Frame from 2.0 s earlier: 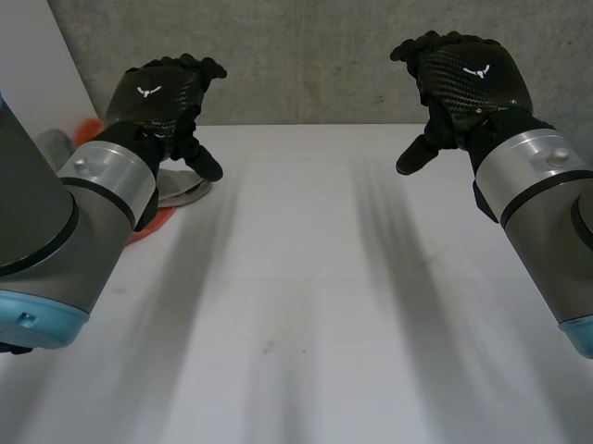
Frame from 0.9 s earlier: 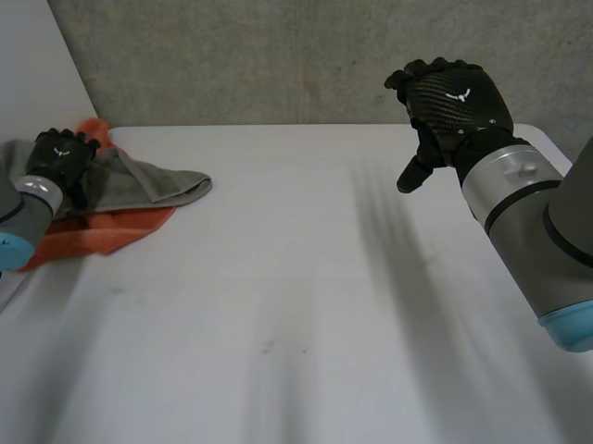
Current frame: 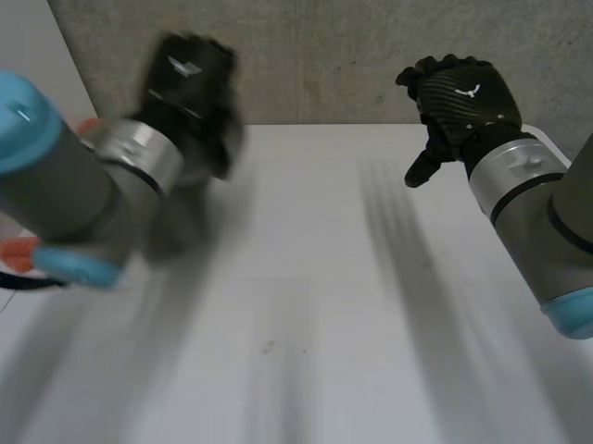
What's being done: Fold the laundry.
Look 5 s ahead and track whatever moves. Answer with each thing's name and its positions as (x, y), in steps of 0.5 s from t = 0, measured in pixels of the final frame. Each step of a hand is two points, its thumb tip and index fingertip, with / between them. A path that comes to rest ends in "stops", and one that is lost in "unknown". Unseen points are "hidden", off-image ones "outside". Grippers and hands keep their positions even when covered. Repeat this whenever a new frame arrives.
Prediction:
grey towel: (181, 180) (315, 291) (304, 285) (294, 279) (313, 269) (339, 259) (352, 252) (361, 246) (371, 241) (367, 248) (362, 256)
left robot hand: (222, 171)/(232, 102) (268, 222)/(296, 125) (234, 249)/(263, 181) (200, 276)/(229, 237) (217, 271)/(244, 218) (248, 258)/(270, 180) (245, 273)/(266, 193) (233, 296)/(256, 218) (221, 318)/(245, 243) (221, 312)/(244, 253) (219, 304)/(242, 253)
right robot hand: (410, 181)/(399, 80) (448, 189)/(429, 96) (407, 254)/(383, 181) (365, 320)/(337, 265) (419, 275)/(396, 212) (498, 202)/(481, 124) (505, 175)/(489, 112) (494, 159)/(479, 119) (484, 142)/(469, 126) (488, 172)/(472, 155) (484, 200)/(468, 182)

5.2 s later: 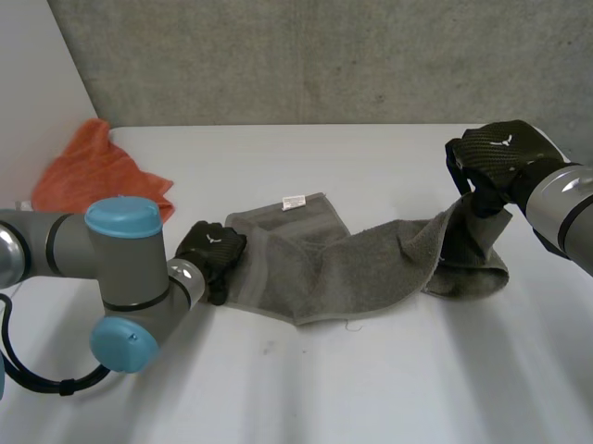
grey towel: (359, 259) (359, 260) (359, 260) (365, 251) (357, 265) (349, 282) (352, 274) (356, 260) (360, 210) (337, 153) (319, 176)
left robot hand: (218, 301)/(241, 252) (222, 296)/(243, 256) (226, 291)/(245, 261) (198, 240)/(215, 215) (165, 232)/(182, 208) (178, 246)/(192, 222) (176, 230)/(190, 205) (155, 218)/(172, 192) (130, 138)/(139, 107) (158, 91)/(156, 61) (138, 200)/(150, 167)
right robot hand: (482, 211)/(465, 192) (480, 216)/(464, 197) (478, 220)/(462, 202) (504, 210)/(487, 192) (534, 257)/(502, 230) (523, 299)/(490, 258) (536, 286)/(507, 246) (570, 260)/(540, 232) (564, 162)/(542, 136) (509, 95)/(494, 69) (506, 184)/(480, 153)

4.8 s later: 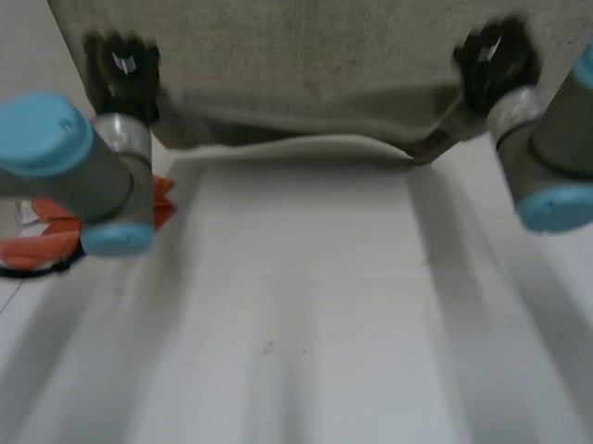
grey towel: (315, 125) (324, 252) (332, 263) (335, 253) (336, 254) (340, 256) (349, 262) (359, 267) (364, 271) (352, 272) (340, 273)
left robot hand: (156, 116)/(156, 83) (112, 326)/(142, 293) (150, 255)/(166, 233) (176, 219)/(189, 173) (179, 253)/(192, 175) (188, 259)/(200, 179) (213, 259)/(229, 180) (239, 259)/(258, 181) (260, 256)/(284, 178) (266, 242)/(298, 155) (271, 228)/(313, 132)
right robot hand: (477, 111)/(463, 83) (549, 294)/(506, 257) (500, 244)/(476, 215) (471, 214)/(454, 176) (512, 285)/(491, 237) (541, 266)/(524, 240) (510, 272)/(492, 239) (479, 277)/(461, 237) (452, 283)/(434, 235) (443, 288)/(428, 230) (433, 292)/(423, 226)

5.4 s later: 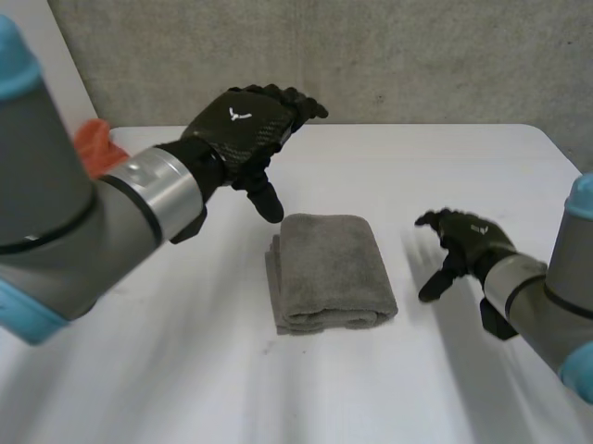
grey towel: (330, 274) (351, 255) (372, 237) (403, 220) (473, 208) (542, 196) (570, 191) stops
orange towel: (91, 200) (91, 200) (91, 200) (91, 200) (91, 200) (91, 200) (91, 200) (91, 200) (95, 200) (162, 219) (215, 258)
left robot hand: (275, 216)/(324, 114) (279, 229)/(329, 128) (283, 242)/(334, 142) (287, 252)/(338, 153) (288, 255)/(339, 157) (289, 257)/(340, 160) (203, 188)/(224, 90) (107, 195)/(120, 119) (83, 213)/(100, 169) (229, 222)/(246, 187) (246, 226)/(266, 165)
right robot hand: (425, 296)/(418, 222) (431, 270)/(422, 205) (436, 243)/(425, 189) (440, 222)/(428, 176) outside outside (414, 170)/(394, 88) (398, 256)/(369, 174) (399, 321)/(365, 241) (448, 286)/(424, 204) (435, 292)/(401, 209)

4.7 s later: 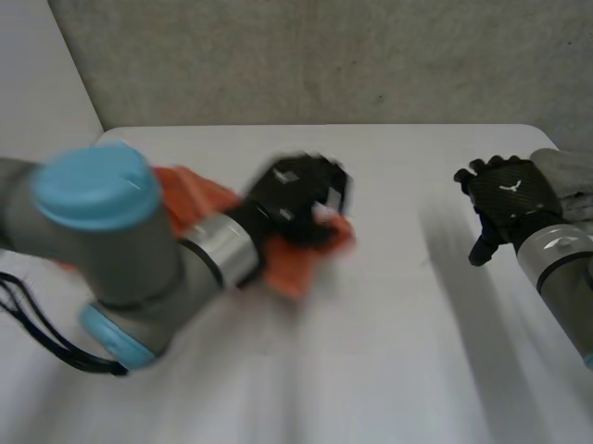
orange towel: (204, 231) (223, 276) (229, 277) (232, 267) (243, 259) (267, 253) (285, 248) (301, 244) (314, 233) (327, 223) (333, 219)
left robot hand: (324, 236)/(345, 199) (193, 220)/(214, 143) (155, 242)/(178, 160) (140, 274)/(165, 195) (129, 297)/(154, 232) (126, 307)/(147, 270) (124, 262)/(140, 236) (122, 180)/(134, 155) (137, 205)/(149, 174) (152, 230)/(164, 192) (152, 227)/(163, 190)
right robot hand: (476, 260)/(458, 177) (408, 313)/(364, 231) (414, 297)/(376, 230) (438, 263)/(415, 216) (463, 243)/(451, 210) (492, 243)/(482, 213) (528, 221)/(513, 192) (571, 183)/(542, 155) (546, 226)/(521, 185) (521, 268)/(500, 216) (509, 295)/(483, 240)

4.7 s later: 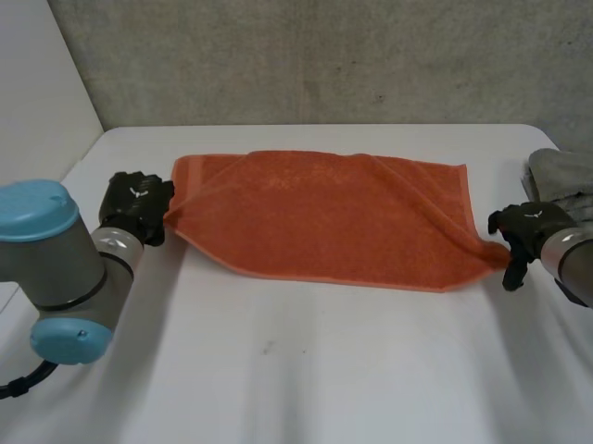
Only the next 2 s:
left robot hand: (158, 241)/(170, 199) (148, 217)/(158, 183) (145, 211)/(154, 179) (142, 209)/(151, 177) (141, 208)/(150, 176)
right robot hand: (511, 285)/(492, 228) (507, 302)/(477, 248) (508, 296)/(474, 248) (509, 285)/(476, 243) (510, 278)/(476, 241)

